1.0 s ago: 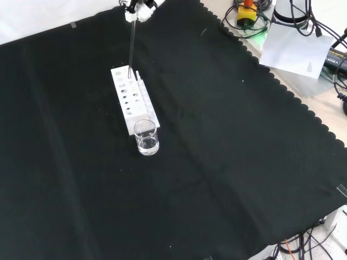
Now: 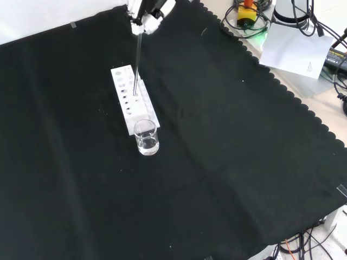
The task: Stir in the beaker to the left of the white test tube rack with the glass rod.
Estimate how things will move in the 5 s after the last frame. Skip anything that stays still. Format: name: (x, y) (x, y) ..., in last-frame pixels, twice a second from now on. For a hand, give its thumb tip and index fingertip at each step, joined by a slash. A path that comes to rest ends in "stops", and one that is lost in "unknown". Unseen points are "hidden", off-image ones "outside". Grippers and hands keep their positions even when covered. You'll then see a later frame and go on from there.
glass rod: (138, 61) (142, 75) (147, 90) (144, 95) (139, 98) (146, 113) (152, 121) (145, 123) (144, 118) (151, 121) (142, 121)
white five-fingered robot hand: (146, 28)/(138, 31) (151, 43)/(143, 46) (155, 58)/(148, 62) (151, 62)/(143, 67) (144, 66)/(137, 71) (151, 83)/(144, 88) (157, 93)/(150, 99) (150, 95)/(143, 100) (147, 89)/(140, 94) (156, 93)/(149, 99) (147, 93)/(140, 98)

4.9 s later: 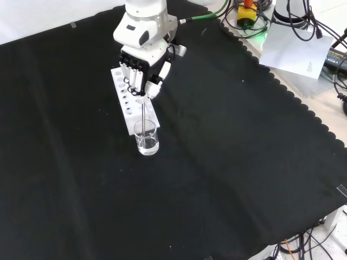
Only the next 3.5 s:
glass rod: (144, 122) (137, 115) (142, 116) (143, 118) (139, 115) (145, 111) (148, 117) (139, 115)
white five-fingered robot hand: (149, 95)/(142, 100) (139, 85)/(133, 90) (146, 87)/(140, 92) (147, 89)/(140, 94) (142, 86)/(135, 92) (149, 81)/(142, 87) (154, 88)/(147, 93) (143, 86)/(136, 91)

